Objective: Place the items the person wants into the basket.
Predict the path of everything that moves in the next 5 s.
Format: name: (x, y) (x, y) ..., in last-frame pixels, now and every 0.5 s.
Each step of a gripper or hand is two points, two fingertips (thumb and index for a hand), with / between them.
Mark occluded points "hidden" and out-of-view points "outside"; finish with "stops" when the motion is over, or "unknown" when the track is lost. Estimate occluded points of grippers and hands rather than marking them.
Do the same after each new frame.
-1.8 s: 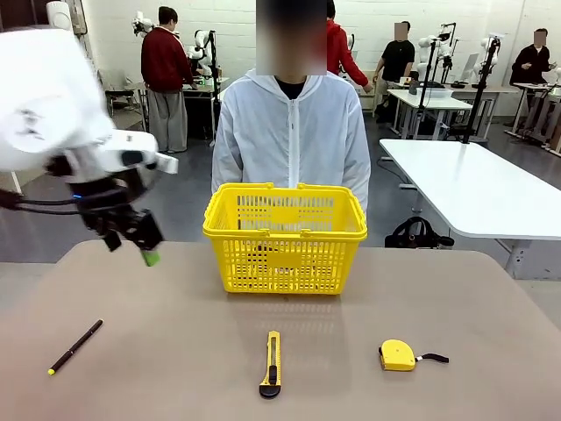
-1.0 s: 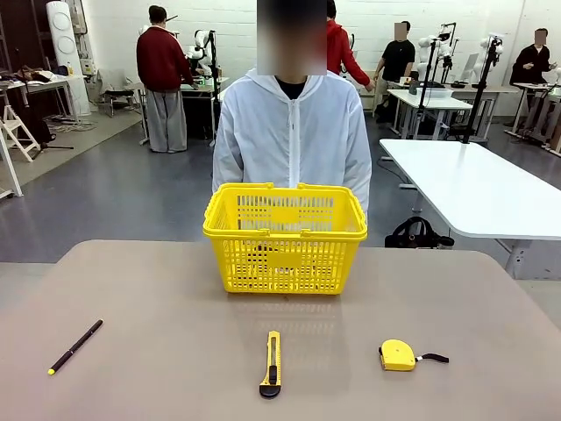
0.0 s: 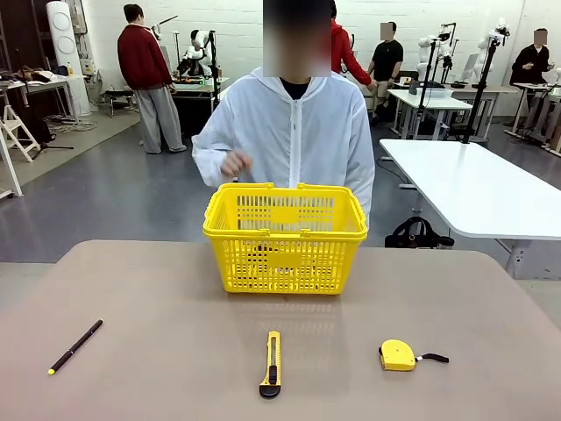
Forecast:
person's hand: (245, 166)/(250, 168) (252, 165)/(258, 172) (270, 210)/(271, 233) (280, 235)/(279, 267) (278, 233)/(278, 263) (278, 232)/(278, 262) outside outside outside outside outside
robot's left gripper: outside outside outside outside (119, 221)/(88, 216) (251, 274)/(201, 265) (277, 305)/(228, 296) (288, 331)/(241, 322) (288, 331)/(241, 323) (299, 347)/(251, 342) (303, 356)/(256, 356)

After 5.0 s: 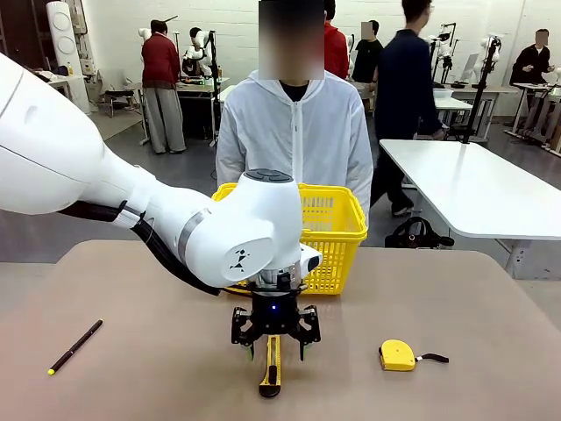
yellow and black utility knife: (272, 365) (272, 365) (272, 365) (275, 364) (277, 362) (273, 349) (259, 299) (245, 250) (244, 245) (245, 220) (250, 182)
robot's left gripper: (303, 356)/(256, 356) (300, 369)/(253, 368) (289, 376)/(265, 375) (290, 373)/(270, 372) (287, 373)/(273, 372) (284, 363)/(269, 361) (255, 284)/(238, 282) (259, 257)/(241, 255) (260, 259)/(242, 257) (243, 210)/(232, 204) (254, 192)/(245, 187)

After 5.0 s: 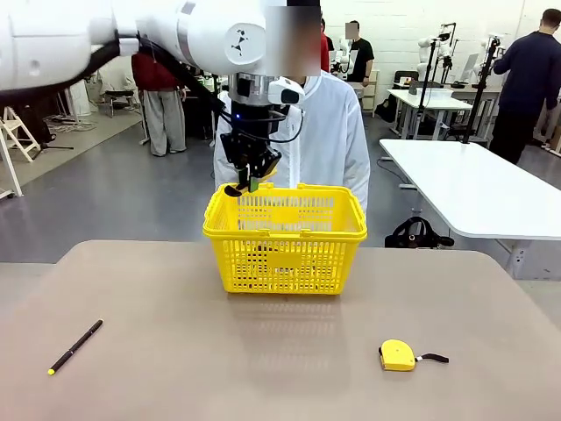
yellow and black utility knife: (250, 182) (260, 194) (265, 203) (266, 213) (266, 223) (266, 277) stops
robot's left gripper: (254, 192)/(245, 187) (268, 204)/(259, 199) (265, 204)/(256, 199) (270, 221)/(262, 217) (272, 231)/(258, 225) (278, 230)/(251, 219) (277, 229)/(250, 218) (240, 204)/(207, 191) (154, 263)/(114, 244) (146, 268)/(106, 252) (146, 268)/(105, 252)

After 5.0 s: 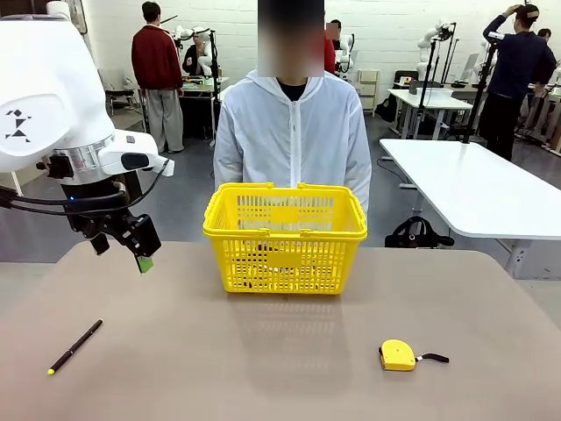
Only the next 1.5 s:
robot's left gripper: (146, 268)/(105, 252) (81, 248)/(59, 236) outside outside

